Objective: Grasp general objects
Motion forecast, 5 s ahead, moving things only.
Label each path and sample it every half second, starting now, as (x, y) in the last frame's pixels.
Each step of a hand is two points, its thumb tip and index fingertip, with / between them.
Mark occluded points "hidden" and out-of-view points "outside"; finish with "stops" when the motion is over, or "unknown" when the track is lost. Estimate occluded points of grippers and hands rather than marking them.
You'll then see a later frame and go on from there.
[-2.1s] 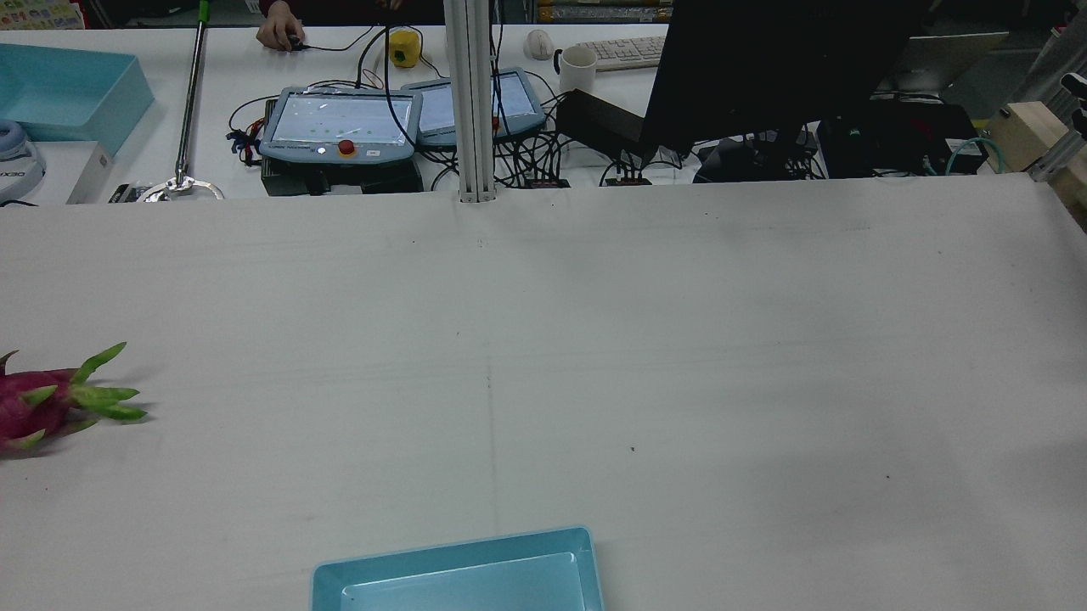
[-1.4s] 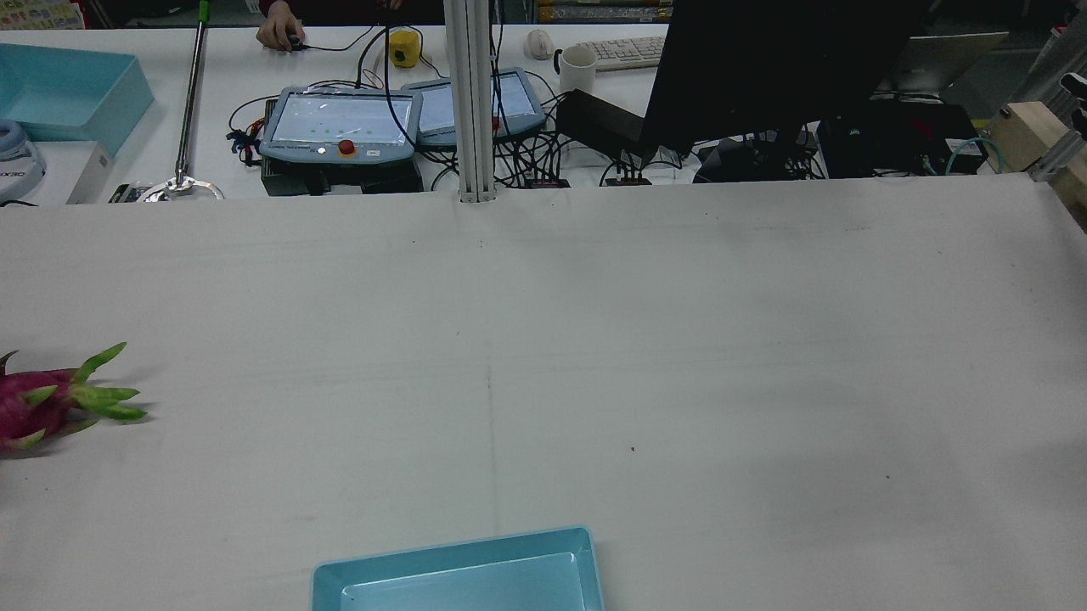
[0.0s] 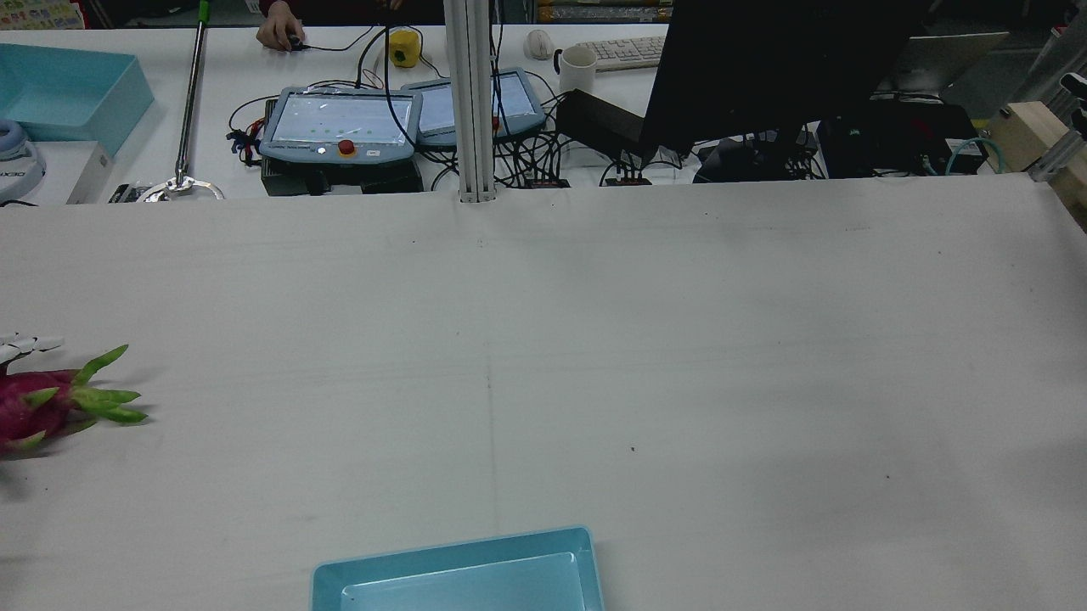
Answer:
pink dragon fruit: (46, 406) (36, 417) (27, 420) (37, 394) (69, 382) (151, 436) (252, 521) (321, 581) (388, 609) (445, 609) (481, 609)
five-fingered robot hand: (0, 458)/(63, 341) (0, 460)/(44, 370) (10, 454)/(28, 389) (38, 414)/(36, 366) (70, 396)/(77, 349) (143, 455)/(173, 399) (235, 547)/(281, 480) (301, 600)/(354, 558) (366, 609)/(424, 609) (416, 609)/(480, 609) (424, 609)/(505, 534)

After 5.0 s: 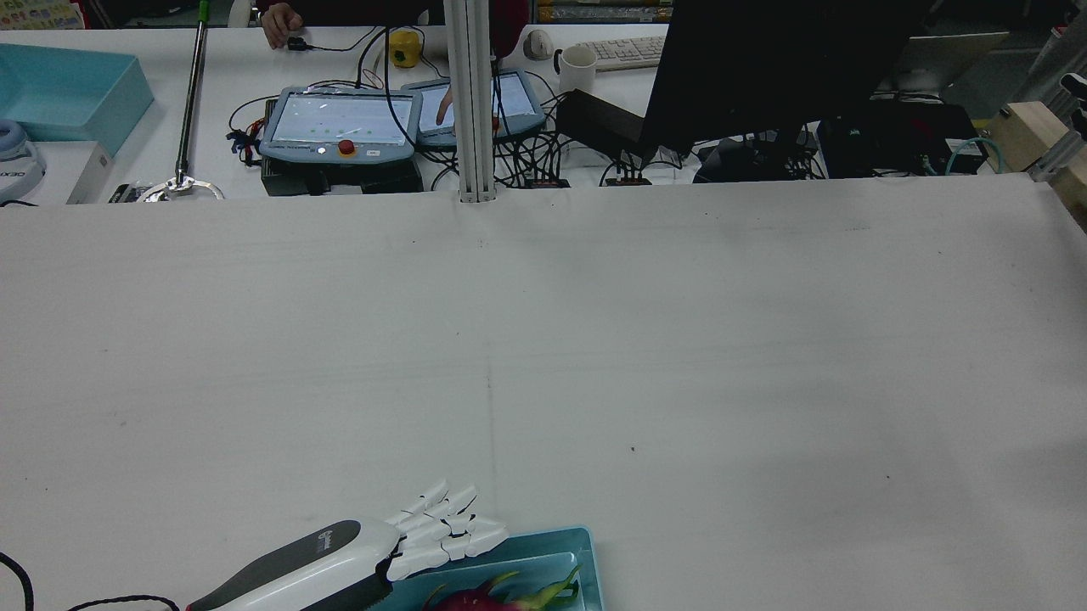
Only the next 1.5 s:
five-fingered robot hand: (425, 609)/(506, 531) (276, 484)/(356, 371) (127, 357)/(205, 211) (29, 273)/(105, 105)
human hand on the right: (438, 122)/(457, 127) (459, 105)/(478, 120) (480, 88)/(499, 112) (494, 76)/(513, 107)

